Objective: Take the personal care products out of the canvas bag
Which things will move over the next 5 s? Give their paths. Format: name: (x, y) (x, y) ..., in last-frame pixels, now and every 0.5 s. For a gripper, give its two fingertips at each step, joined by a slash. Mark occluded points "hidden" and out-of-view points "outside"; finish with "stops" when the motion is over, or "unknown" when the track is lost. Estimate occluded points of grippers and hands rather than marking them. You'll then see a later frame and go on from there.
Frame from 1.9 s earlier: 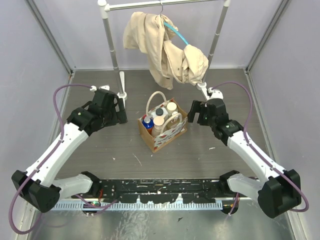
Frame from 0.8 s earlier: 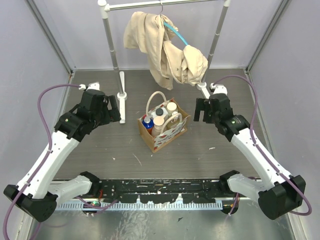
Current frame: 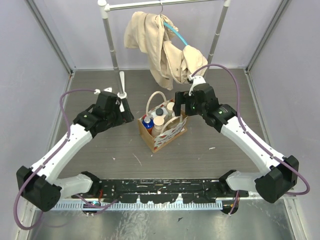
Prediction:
printed canvas bag: (163, 127) (163, 127) (163, 127) (163, 127) (163, 127) (163, 128) (160, 131) (157, 134) stops
beige pump bottle: (158, 129) (158, 129) (158, 129) (158, 129) (158, 129) (158, 129) (156, 133) stops
white bottle with dark cap: (159, 119) (159, 119) (159, 119) (159, 119) (159, 119) (159, 119) (155, 123) (151, 125) hidden (151, 125) (151, 125)
clear amber bottle with white cap: (174, 122) (174, 122) (174, 122) (174, 122) (174, 122) (174, 122) (170, 124) (167, 125) hidden hidden hidden
orange bottle with blue top: (148, 126) (148, 126) (148, 126) (148, 126) (148, 126) (148, 127) (146, 132) (143, 136) stops
robot's left gripper: (116, 122)/(132, 116) (126, 120)/(141, 116) (128, 119)/(142, 116) (126, 119)/(140, 116) (135, 120)/(143, 118) (139, 120)/(139, 120) (136, 128)/(136, 128) (133, 133)/(133, 133) stops
robot's right gripper: (174, 108)/(191, 105) (177, 102)/(195, 99) (173, 100)/(191, 96) (173, 100)/(191, 97) (169, 101)/(187, 98) (165, 107)/(182, 103) (167, 121)/(183, 115) (156, 121)/(172, 112) (147, 131)/(161, 121) (151, 131)/(160, 126) (153, 130)/(162, 125)

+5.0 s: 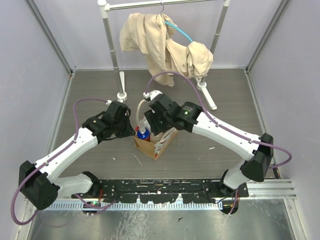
beige pump bottle: (156, 134) (161, 123) (182, 105) (209, 102) (213, 113) (216, 112) stops
robot's right gripper: (153, 129)/(162, 124) (152, 108)/(163, 103) (176, 84)/(188, 81) (206, 84)/(218, 83) (213, 100)/(223, 102) (214, 94)/(229, 98) (163, 87)/(176, 82) (148, 115)/(158, 110) (146, 120)/(159, 118) (143, 117)/(158, 120) (146, 122)/(160, 126)

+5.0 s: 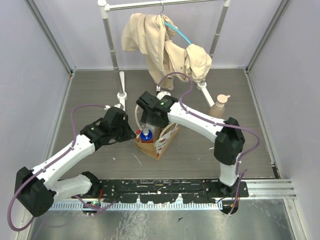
white bottle with dark cap: (153, 126) (153, 126) (153, 126) (153, 126) (153, 126) (153, 126) (154, 126) (157, 121) (168, 109) (194, 103) (203, 116)
robot's right gripper: (146, 122)/(160, 126) (148, 121)/(161, 124) (147, 120)/(156, 122) (147, 120)/(156, 122) (144, 121)/(156, 124) (150, 124)/(160, 127) (150, 124)/(160, 126) (152, 120)/(162, 121) (161, 99)/(173, 100) (191, 91)/(204, 93) (202, 107)/(212, 110)

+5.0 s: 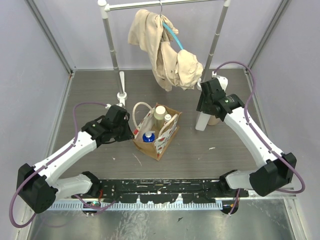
white bottle with dark cap: (204, 118) (200, 111) stops
pale green bottle with cream cap: (159, 118) (159, 118) (159, 118) (159, 118) (159, 118) (159, 118) (159, 118) (161, 114) (172, 88) (194, 111) (206, 127)
robot's right gripper: (202, 108)/(212, 110) (197, 103)/(207, 106) (190, 97)/(205, 99) (159, 101)/(173, 99) (154, 112)/(168, 108) (156, 112)/(169, 108) (157, 113)/(166, 110) (158, 108)/(168, 105) (172, 77)/(184, 75) (191, 102)/(203, 100) (207, 117)/(218, 118)

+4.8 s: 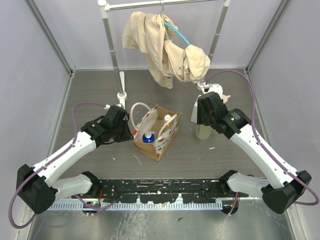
clear amber bottle with white cap: (167, 125) (167, 125) (167, 125) (167, 125) (167, 125) (167, 125) (167, 125) (167, 125) (167, 125) (166, 124) (166, 112)
robot's right gripper: (201, 117)/(212, 117) (207, 115)/(220, 116) (193, 99)/(210, 100) (157, 107)/(172, 103) (159, 114)/(174, 111) (159, 123)/(174, 121) (160, 126)/(173, 125) (162, 124)/(174, 125) (162, 122)/(177, 123) (163, 123)/(175, 123) (160, 103)/(173, 102)

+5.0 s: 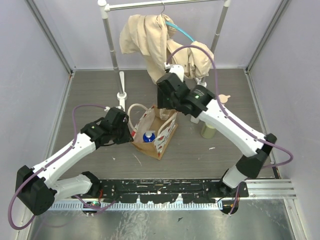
printed canvas bag: (154, 131) (154, 131) (154, 131) (154, 131) (154, 131) (153, 132) (151, 134) (151, 135) (151, 135) (151, 135) (145, 133)
clear amber bottle with white cap: (166, 112) (189, 109) (201, 126) (197, 127) (194, 127) stops
orange bottle with blue top: (149, 139) (149, 139) (149, 139) (149, 139) (149, 139) (149, 139) (148, 140) (147, 142) (147, 141) (149, 126) (160, 134)
robot's left gripper: (130, 140)/(132, 139) (130, 140)/(132, 139) (130, 140)/(132, 140) (130, 141)/(132, 140) (130, 141)/(132, 140) (129, 141)/(131, 141) (128, 142)/(131, 141) (128, 142)/(130, 141) (128, 142)/(130, 141) (128, 142)/(130, 142) (125, 144)/(127, 143)
robot's right gripper: (161, 101)/(174, 100) (186, 97)/(200, 97) (197, 117)/(209, 118) (195, 118)/(207, 120) (179, 108)/(194, 108) (142, 115)/(157, 111) (142, 142)/(156, 136) (142, 146)/(153, 141) (143, 142)/(154, 137) (145, 123)/(156, 118) (155, 111)/(165, 107)

